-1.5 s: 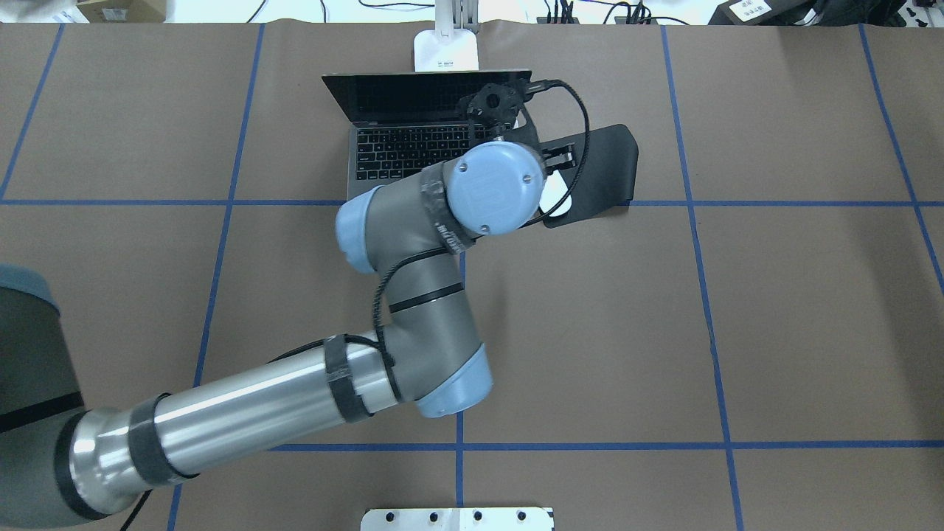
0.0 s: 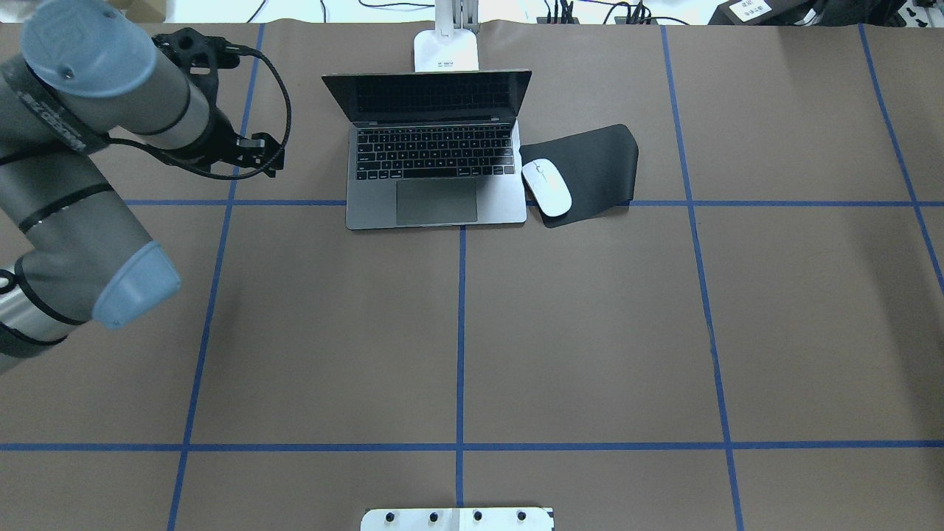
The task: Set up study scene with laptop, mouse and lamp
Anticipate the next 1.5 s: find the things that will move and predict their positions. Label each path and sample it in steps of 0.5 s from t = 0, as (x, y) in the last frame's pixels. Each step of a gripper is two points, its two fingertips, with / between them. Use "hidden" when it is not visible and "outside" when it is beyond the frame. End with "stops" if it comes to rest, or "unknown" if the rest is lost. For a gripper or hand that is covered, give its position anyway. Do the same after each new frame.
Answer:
robot's left gripper: (210, 166)/(270, 170) (101, 112)/(161, 119) outside/(34, 76) outside

